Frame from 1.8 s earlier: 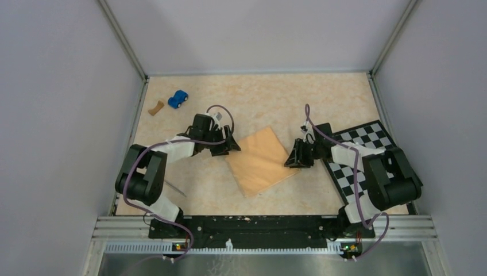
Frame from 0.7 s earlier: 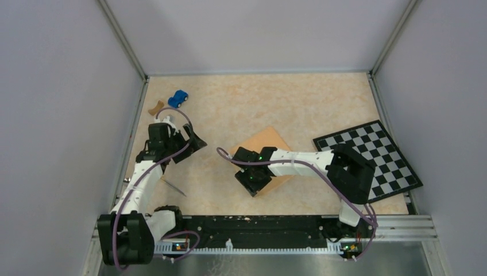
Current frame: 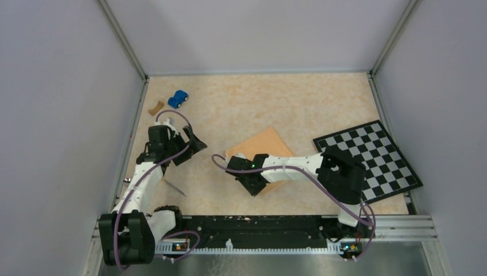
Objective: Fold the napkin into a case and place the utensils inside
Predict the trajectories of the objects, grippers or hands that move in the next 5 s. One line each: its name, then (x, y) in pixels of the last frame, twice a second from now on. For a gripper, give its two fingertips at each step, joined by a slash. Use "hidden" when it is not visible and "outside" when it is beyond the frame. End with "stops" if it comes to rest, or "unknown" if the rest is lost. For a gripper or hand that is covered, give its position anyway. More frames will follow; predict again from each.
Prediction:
peach cloth napkin: (266, 162) (266, 161) (266, 161) (265, 162) (260, 165) (257, 168) (259, 169) (260, 171) (261, 173) stops
robot's left gripper: (191, 155)/(205, 146) (214, 168)/(224, 156) (228, 161)/(235, 149) (229, 154)/(232, 150) (224, 150)/(224, 150) (221, 152)/(221, 152) (228, 153)/(228, 153) (229, 156)/(229, 156) (228, 156)/(228, 156) (228, 156)/(228, 156) (227, 155)/(234, 151)
robot's right gripper: (256, 192)/(257, 191) (254, 189)/(254, 189) (252, 184)/(252, 184) (252, 185)/(252, 185) (246, 190)/(246, 190) (245, 194)/(245, 194) (252, 195)/(254, 194) (246, 182)/(258, 174) (235, 179)/(248, 169) (241, 174)/(244, 172) (247, 178)/(247, 178)

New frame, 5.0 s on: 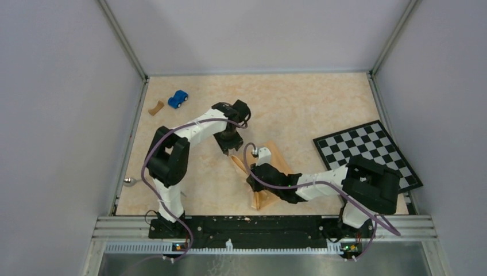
robot's left gripper: (227, 154)/(235, 150) (223, 149)/(240, 142) (227, 161)/(243, 152) (235, 168)/(247, 159) (236, 165)/(236, 165) (227, 163)/(227, 163) (230, 167)/(231, 167) (223, 153)/(242, 145) (221, 162)/(222, 161) (236, 164)/(236, 164) (240, 160)/(240, 160)
robot's right gripper: (247, 179)/(247, 179) (256, 175)/(256, 175) (257, 174)/(257, 174) (256, 175)/(256, 175) (250, 178)/(250, 178) (241, 181)/(241, 181) (249, 180)/(249, 180) stops

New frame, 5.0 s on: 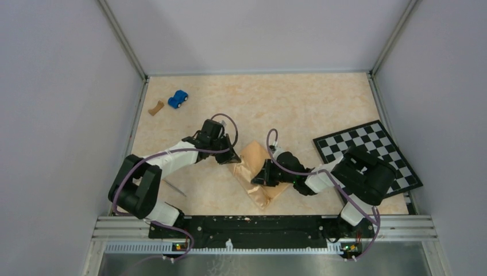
robot's left gripper: (240, 160)/(240, 160) (238, 158)/(238, 158) (239, 157)/(239, 157) (238, 156)/(238, 156) (238, 156)/(238, 156) (239, 156)/(239, 156) (240, 155)/(240, 155) (238, 152)/(245, 150) (238, 157)/(242, 156) (249, 146)/(255, 145) (238, 149)/(251, 149)
robot's right gripper: (252, 180)/(252, 180) (253, 176)/(253, 176) (254, 174)/(254, 174) (251, 172)/(257, 170) (234, 176)/(238, 174) (245, 192)/(248, 191) (257, 203)/(261, 201) (268, 177)/(274, 176) (284, 177)/(286, 177) (272, 188)/(275, 188) (278, 172)/(288, 173)

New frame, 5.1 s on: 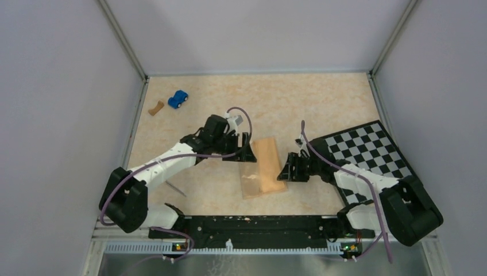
robot's left gripper: (243, 160)/(256, 160) (269, 183)/(289, 186) (274, 186)/(289, 188) (277, 187)/(277, 187) (275, 185)/(275, 185) (276, 185)/(276, 185) (276, 184)/(276, 184) (276, 186)/(277, 186) (259, 161)/(263, 161) (246, 156)/(246, 156) (248, 159)/(248, 159)
robot's right gripper: (278, 178)/(285, 179) (294, 164)/(307, 169) (308, 160)/(319, 168) (297, 163)/(307, 170) (279, 160)/(286, 167) (273, 158)/(278, 165) (271, 156)/(276, 162) (274, 156)/(274, 157) (274, 155)/(274, 155) (275, 154)/(275, 154) (271, 148)/(271, 148)

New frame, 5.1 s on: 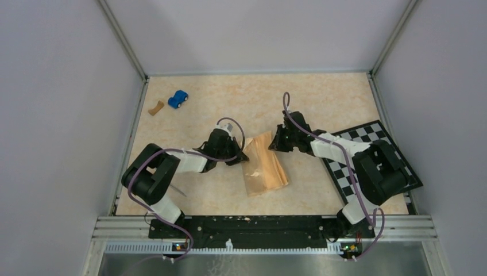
peach cloth napkin: (264, 165) (262, 166) (260, 168) (258, 168) (258, 168) (257, 168) (255, 167) (255, 167) stops
robot's left gripper: (248, 159)/(248, 159) (250, 158)/(250, 158) (251, 158)/(251, 158) (251, 159)/(251, 159) (240, 157)/(247, 155) (244, 162)/(245, 161) (239, 162)/(246, 161) (241, 165)/(252, 164) stops
robot's right gripper: (270, 148)/(270, 148) (259, 154)/(259, 154) (252, 151)/(252, 151) (252, 156)/(252, 156) (252, 158)/(252, 158) (248, 157)/(248, 157) (245, 157)/(245, 157) (245, 156)/(245, 156) (245, 155)/(251, 159) (253, 147)/(264, 151) (251, 147)/(258, 149)

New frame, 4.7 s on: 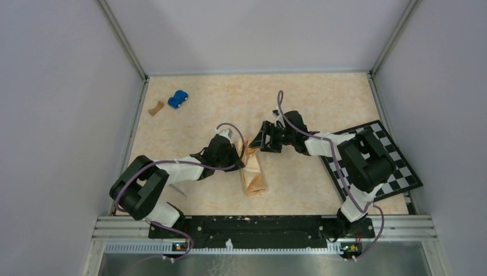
robot's left gripper: (243, 166)/(243, 165) (243, 166)/(243, 166) (233, 165)/(246, 163) (232, 143)/(238, 144) (239, 145)/(245, 148) (240, 144)/(240, 144) (241, 143)/(241, 143) (240, 144)/(240, 144) stops
robot's right gripper: (250, 146)/(260, 149) (251, 146)/(256, 147) (252, 145)/(252, 145) (251, 145)/(251, 145) (250, 145)/(250, 145) (250, 145)/(250, 145) (243, 146)/(243, 146) (241, 147)/(241, 147) (243, 147)/(245, 149) (243, 145)/(245, 147) (238, 145)/(238, 145)

